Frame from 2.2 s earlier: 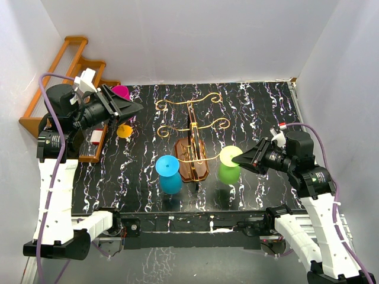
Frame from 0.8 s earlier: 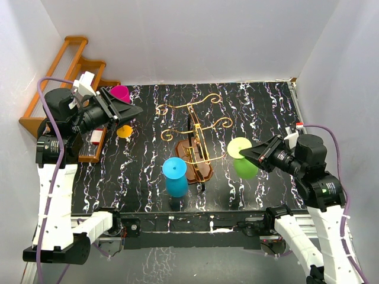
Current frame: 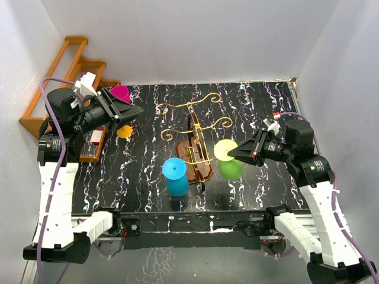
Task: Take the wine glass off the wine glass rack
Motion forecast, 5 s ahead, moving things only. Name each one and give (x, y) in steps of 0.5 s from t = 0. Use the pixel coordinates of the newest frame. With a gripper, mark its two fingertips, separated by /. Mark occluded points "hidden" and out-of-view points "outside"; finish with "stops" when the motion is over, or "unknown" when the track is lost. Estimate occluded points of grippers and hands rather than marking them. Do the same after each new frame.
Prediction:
green plastic wine glass: (229, 160) (240, 146) (253, 127) (250, 93) (245, 55) (186, 106) (176, 111) (168, 113) (160, 114) (145, 109) (124, 113)
robot's left gripper: (140, 112)/(142, 109) (141, 101)/(143, 97) (141, 98)/(143, 94) (140, 99)/(143, 95) (143, 100)/(145, 94) (145, 98)/(146, 92) (147, 108)/(148, 99) (147, 117)/(150, 106) (145, 120)/(147, 117) (135, 109)/(136, 109) (110, 114)/(110, 114)
robot's right gripper: (228, 153)/(229, 153) (237, 174)/(237, 175) (262, 144)/(263, 144) (243, 92)/(244, 91) (240, 92)/(241, 91) (208, 128)/(207, 127) (203, 129)/(202, 128) (194, 131)/(194, 131) (187, 129)/(187, 128) (197, 126)/(193, 122) (201, 99)/(206, 90)

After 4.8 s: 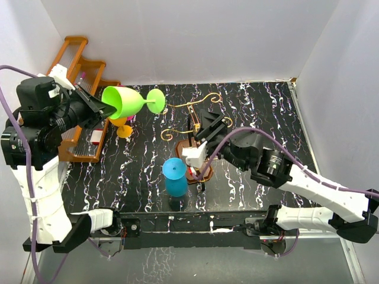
green plastic wine glass: (129, 101) (118, 131) (109, 136) stops
blue plastic wine glass: (176, 177) (176, 177) (176, 177) (176, 177) (176, 177) (176, 177) (176, 177) (176, 177) (175, 177) (185, 172) (188, 173)
robot's left gripper: (115, 107)/(115, 107) (104, 135)/(104, 135) (96, 139)/(96, 139) (97, 141)/(102, 137) (100, 134)/(106, 128) (124, 131)/(128, 124) (126, 129)/(129, 122) (127, 131)/(131, 124) (127, 134)/(131, 127) stops
robot's right gripper: (200, 120)/(199, 111) (198, 76)/(209, 68) (174, 115)/(182, 109) (180, 135)/(187, 129) (181, 165)/(189, 161) (183, 185)/(190, 185) (178, 177)/(186, 178) (180, 173)/(188, 175) (176, 168)/(183, 171) (179, 167)/(180, 168) (184, 165)/(185, 166)

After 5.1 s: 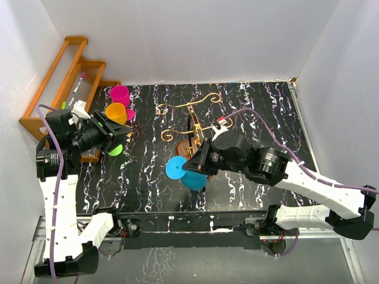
blue plastic wine glass: (188, 173) (179, 171) (175, 169) (184, 165) (187, 182) (180, 198) (177, 154) (184, 110) (168, 115) (157, 123) (148, 125)
robot's left gripper: (128, 135)/(131, 129) (128, 135)/(131, 129) (128, 136)/(132, 130) (129, 136)/(132, 129) (129, 132)/(132, 126) (128, 128)/(132, 121) (127, 124)/(130, 117) (127, 116)/(129, 109) (130, 106)/(131, 97) (134, 119)/(135, 110) (133, 129)/(135, 123)
robot's right gripper: (184, 165)/(185, 166) (176, 162)/(177, 162) (171, 161)/(172, 161) (182, 155)/(183, 156) (187, 172)/(188, 173) (187, 191)/(188, 191) (191, 124)/(191, 122) (191, 136)/(191, 135) (192, 141)/(192, 140) (184, 146)/(184, 145) (177, 147)/(177, 147)

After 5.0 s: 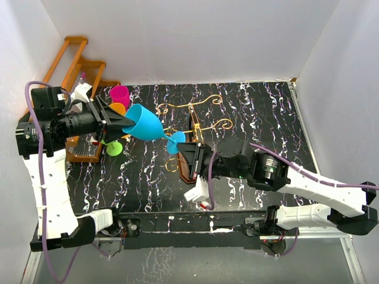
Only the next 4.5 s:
blue plastic wine glass: (148, 125) (133, 103) (123, 106) (123, 139) (112, 161) (107, 158) (102, 159) stops
robot's left gripper: (133, 129)/(135, 123) (126, 117)/(127, 117) (103, 100)/(103, 100) (110, 140)/(110, 140) (97, 165)/(98, 164) (93, 161)/(94, 160) (87, 163)/(97, 155) (88, 133)/(99, 120) (114, 79)/(122, 71) (124, 111)/(135, 105)
robot's right gripper: (177, 147)/(177, 147) (190, 147)/(185, 142) (212, 125)/(215, 116) (213, 107)/(222, 102) (220, 109)/(230, 104) (225, 115)/(234, 111) (230, 117)/(240, 113) (212, 119)/(226, 113) (240, 78)/(252, 79) (257, 102)/(273, 112)

